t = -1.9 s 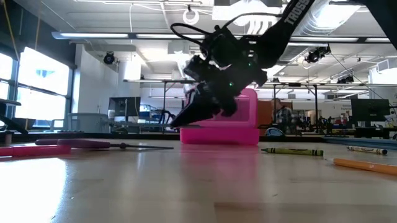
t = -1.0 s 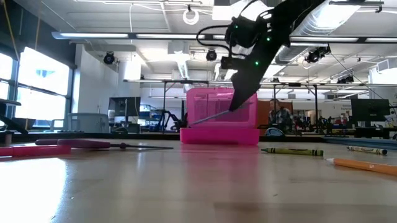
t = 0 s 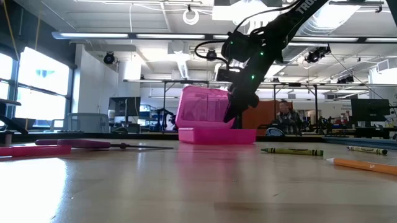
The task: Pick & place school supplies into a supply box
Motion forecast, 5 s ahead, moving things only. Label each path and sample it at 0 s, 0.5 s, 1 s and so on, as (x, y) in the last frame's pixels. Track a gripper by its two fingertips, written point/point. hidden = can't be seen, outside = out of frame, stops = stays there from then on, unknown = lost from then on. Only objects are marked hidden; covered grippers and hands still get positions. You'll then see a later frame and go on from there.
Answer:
yellow crayon: (367, 150) (367, 150) (367, 150) (367, 150) (367, 150) (367, 150) (367, 150) (367, 150) (367, 150) (367, 150) (359, 144)
robot's right gripper: (223, 122)/(223, 121) (221, 122)/(220, 121) (214, 130)/(213, 127) (214, 140)/(213, 139) (206, 139)/(206, 139) (200, 136)/(199, 135) (196, 130)/(196, 127) (215, 93)/(214, 91) (312, 100)/(314, 101) (365, 143)/(370, 142) (353, 146)/(359, 145)

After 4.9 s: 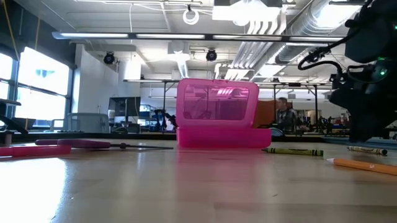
pink supply box: (223, 114) (223, 114) (223, 114) (223, 114) (212, 114) (205, 114) (192, 119) stops
gray pencil: hidden hidden hidden hidden hidden (216, 133) (202, 131) stops
yellow crayon: (367, 150) (326, 123) (286, 95) (246, 68) (229, 99) (212, 107) (201, 123) hidden hidden hidden hidden
robot's right gripper: (353, 141)/(359, 140) (345, 155)/(349, 155) (319, 140)/(320, 140) (224, 63)/(224, 63) (203, 120)/(203, 120) (194, 101)/(194, 101) (184, 120)/(184, 120) (179, 110)/(179, 109) (188, 115)/(187, 114) (184, 109)/(184, 108) (189, 111)/(189, 108)

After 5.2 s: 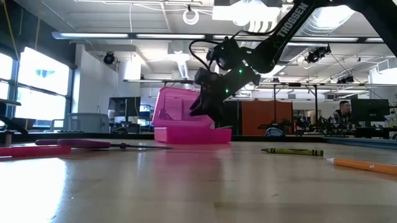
green crayon: (293, 151) (293, 151) (293, 151) (293, 151) (293, 151) (293, 151) (290, 151) (213, 117) (198, 120) hidden hidden
robot's right gripper: (189, 114)/(190, 109) (199, 96)/(198, 90) (257, 82)/(255, 82) (289, 111)/(289, 113) (289, 148)/(290, 146) (291, 171)/(294, 167) (280, 158)/(280, 157) (206, 116)/(206, 115) (194, 118)/(194, 118) (197, 121)/(198, 118) (192, 96)/(192, 94)

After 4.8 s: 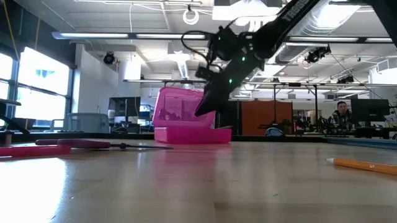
dark pencil: hidden hidden hidden hidden hidden hidden hidden (346, 94) (230, 87) (215, 122) (212, 127)
robot's right gripper: (195, 115)/(196, 112) (189, 60)/(186, 63) (284, 47)/(277, 50) outside outside outside outside (369, 109)/(370, 110) (234, 100)/(235, 100) (213, 121)/(213, 121) (202, 115)/(203, 116)

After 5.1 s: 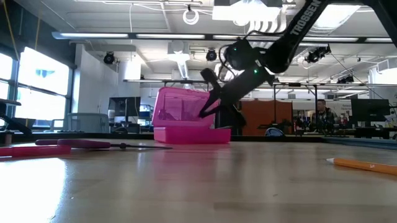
dark pencil: (211, 128) (212, 129) (212, 129) (212, 129) (212, 129) (212, 129) (214, 125) (216, 121) hidden hidden hidden
robot's right gripper: (200, 114)/(200, 115) (196, 112)/(199, 116) (189, 95)/(192, 101) (199, 109)/(201, 113) (214, 125)/(216, 125) (221, 131)/(222, 130) (222, 132)/(222, 132) (233, 119)/(233, 119) (224, 112)/(224, 112) (219, 122)/(219, 121) (210, 118)/(210, 114)

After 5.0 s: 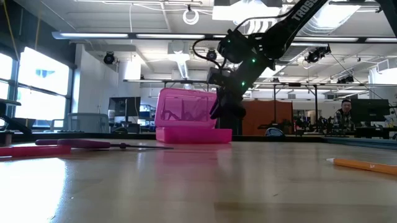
robot's left gripper: outside (106, 29)/(106, 22) (86, 77)/(87, 77) (91, 106)/(91, 103) (79, 129)/(80, 127) (85, 138)/(87, 137) (63, 136)/(64, 136) (59, 136)/(59, 136) (75, 137)/(78, 137) (65, 136)/(68, 137) (66, 139)/(70, 140)
robot's right gripper: (210, 118)/(210, 114) (194, 96)/(194, 93) (188, 38)/(186, 46) (200, 22)/(194, 32) (196, 28)/(192, 37) (198, 29)/(193, 38) (199, 28)/(194, 37) (208, 42)/(202, 50) (211, 46)/(204, 53) (213, 49)/(206, 56) (213, 49)/(207, 56)

